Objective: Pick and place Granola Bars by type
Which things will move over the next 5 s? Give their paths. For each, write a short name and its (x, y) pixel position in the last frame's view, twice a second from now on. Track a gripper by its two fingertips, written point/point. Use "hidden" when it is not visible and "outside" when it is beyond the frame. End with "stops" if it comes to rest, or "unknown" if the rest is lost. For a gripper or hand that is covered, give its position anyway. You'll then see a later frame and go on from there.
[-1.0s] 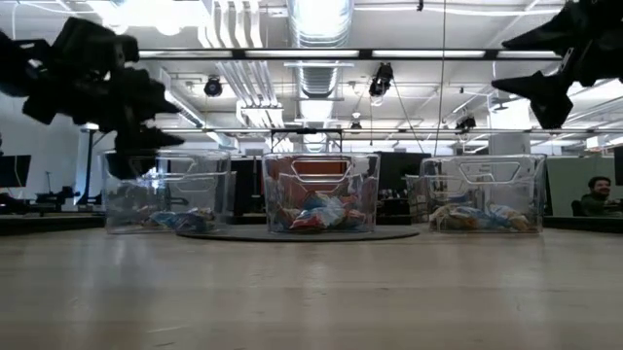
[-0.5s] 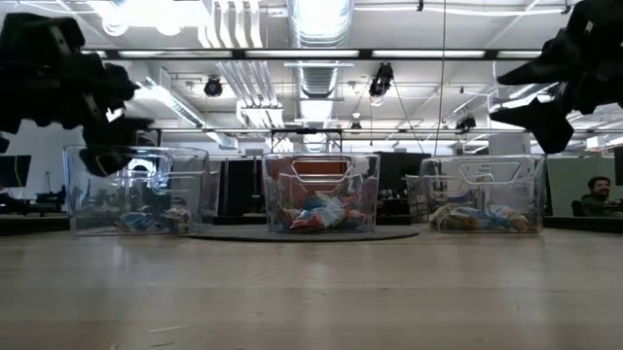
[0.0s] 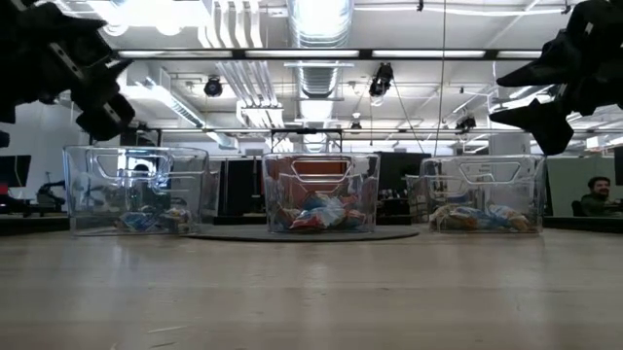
robot's left gripper: (132, 63)/(113, 34) (80, 34)/outside (94, 52)/(61, 19) (133, 73)/(109, 63) (146, 87)/(128, 75) stops
robot's right gripper: (496, 88)/(490, 117) (496, 88)/(490, 117) (496, 88)/(490, 118) (496, 88)/(490, 117) (496, 88)/(490, 117) (496, 88)/(490, 117) (496, 88)/(490, 117) (496, 87)/(490, 115) (513, 43)/(488, 67) (501, 72)/(482, 90) (500, 73)/(482, 93)

